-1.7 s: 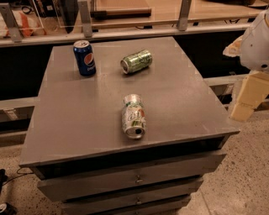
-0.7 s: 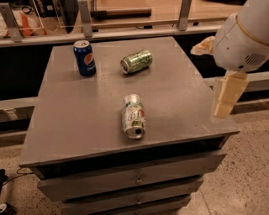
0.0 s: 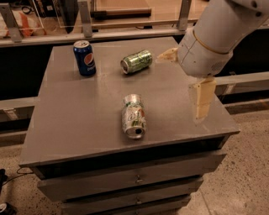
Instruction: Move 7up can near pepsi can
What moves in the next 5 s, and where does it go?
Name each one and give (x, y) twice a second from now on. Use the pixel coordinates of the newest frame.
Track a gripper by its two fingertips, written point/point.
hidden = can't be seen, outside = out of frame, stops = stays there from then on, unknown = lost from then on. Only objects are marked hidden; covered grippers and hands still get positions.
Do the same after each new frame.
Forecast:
white and green 7up can: (134, 116) (134, 116) (134, 116) (134, 116) (134, 116) (134, 116) (134, 116) (130, 116) (126, 112) (125, 105) (127, 90)
robot gripper: (156, 61)/(198, 123) (154, 63)/(198, 125) (140, 68)/(191, 122) (120, 74)/(180, 116) (104, 81)/(170, 109) (97, 94)/(164, 111) (95, 105)/(157, 114) (103, 114)/(146, 118) (111, 111)/(141, 116) (113, 103)/(140, 111) (117, 85)/(138, 102)

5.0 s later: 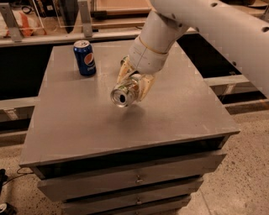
white and green 7up can: (127, 90) (130, 76) (124, 67) (115, 61) (105, 61) (95, 64) (95, 65) (100, 66) (102, 66) stops
robot gripper: (117, 85)/(138, 102) (122, 69)/(136, 90) (120, 59)/(126, 81) (114, 54)/(112, 74) (105, 55)/(100, 73) (95, 58)/(88, 74) (96, 59)/(87, 73) (101, 60)/(91, 73) (105, 60)/(92, 72) (106, 60)/(93, 72) (106, 58)/(92, 70)

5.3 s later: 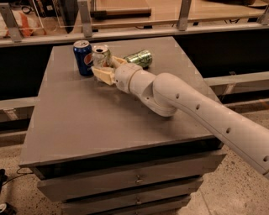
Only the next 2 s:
robot gripper: (107, 56)/(91, 68) (120, 52)/(85, 77) (128, 49)/(90, 81) (132, 46)/(101, 84) (137, 44)/(113, 86)

